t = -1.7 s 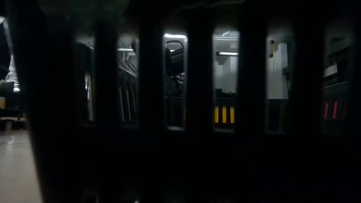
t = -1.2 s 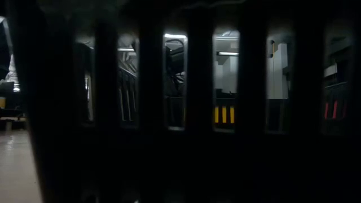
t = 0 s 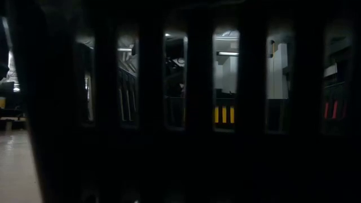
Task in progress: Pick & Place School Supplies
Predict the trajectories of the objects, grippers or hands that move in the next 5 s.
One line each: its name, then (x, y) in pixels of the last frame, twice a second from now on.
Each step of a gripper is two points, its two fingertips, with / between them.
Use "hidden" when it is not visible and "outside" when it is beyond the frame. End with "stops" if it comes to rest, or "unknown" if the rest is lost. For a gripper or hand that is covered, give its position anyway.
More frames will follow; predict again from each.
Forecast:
left gripper: (166, 107)/(183, 107) (170, 109)/(183, 109) (171, 107)/(183, 107) (170, 100)/(181, 100) (164, 95)/(175, 95) (149, 91)/(161, 91) (135, 88)/(147, 88) (133, 89)/(144, 89) (133, 90)/(144, 90) (137, 95)/(149, 95) (144, 101)/(158, 101)

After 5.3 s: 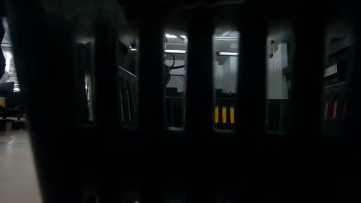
left gripper: (144, 101)/(158, 101) (144, 96)/(155, 96) (144, 96)/(155, 96) (134, 86)/(146, 86) (135, 87)/(146, 87) (127, 83)/(137, 83) (135, 77)/(143, 76) (178, 85)/(184, 82) (186, 90)/(193, 86) outside outside

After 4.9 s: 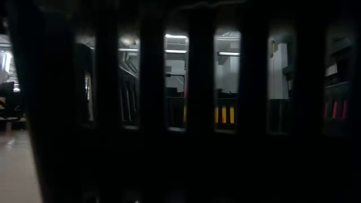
left gripper: outside outside outside outside (167, 63)/(172, 60) (172, 101)/(186, 99) (170, 65)/(183, 65) outside outside outside outside
right gripper: outside outside outside outside outside outside outside outside (282, 92)/(307, 91) (262, 105)/(291, 105) (259, 110)/(282, 110)

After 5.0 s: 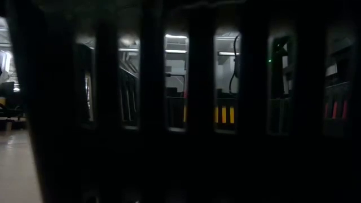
black slotted plastic basket: (196, 104) (196, 104) (196, 104) (196, 104) (196, 104) (196, 104) (196, 104) (196, 104) (196, 104) (210, 104) (199, 106)
metal tool with lime-green handles: hidden hidden hidden hidden hidden hidden (249, 55) (249, 64) (248, 59) (234, 74) (218, 108)
right gripper: (259, 110)/(282, 110) (262, 112)/(278, 112) (260, 97)/(271, 95) outside outside outside (245, 49)/(265, 49) (245, 58)/(265, 58) (245, 54)/(265, 54) (226, 63)/(258, 66) (209, 75)/(238, 81)

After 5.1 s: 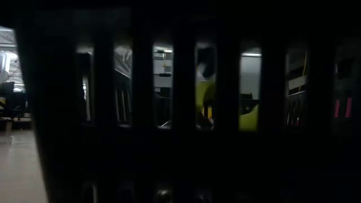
metal tool with lime-green handles: (214, 116) (207, 120) (202, 124) stops
right gripper: (206, 78)/(234, 85) (214, 77)/(239, 85) (225, 81)/(249, 88) (245, 100)/(271, 100) (259, 108)/(284, 108) (271, 110)/(289, 110) (269, 105)/(283, 105) (262, 79)/(276, 79) outside outside outside

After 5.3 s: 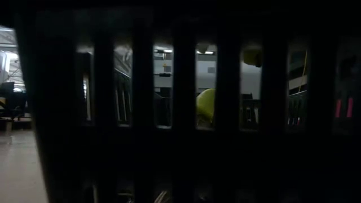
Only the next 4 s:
black slotted plastic basket: (196, 106) (196, 106) (196, 106) (199, 106) (185, 108) (179, 108) stops
metal tool with lime-green handles: (202, 124) (202, 124) (202, 124) (197, 130) (171, 132) (161, 133) stops
metal tool with lime-green handles: (237, 51) (231, 65) (264, 60) (226, 89) (201, 95) (191, 97) (191, 98) (190, 100) (189, 102)
right gripper: (237, 45)/(259, 48) (234, 56)/(257, 56) (268, 56)/(288, 56) (265, 76)/(288, 79) (229, 70)/(266, 73) (211, 70)/(247, 72) (204, 75)/(232, 75) (199, 80)/(224, 78) (195, 84)/(228, 81)

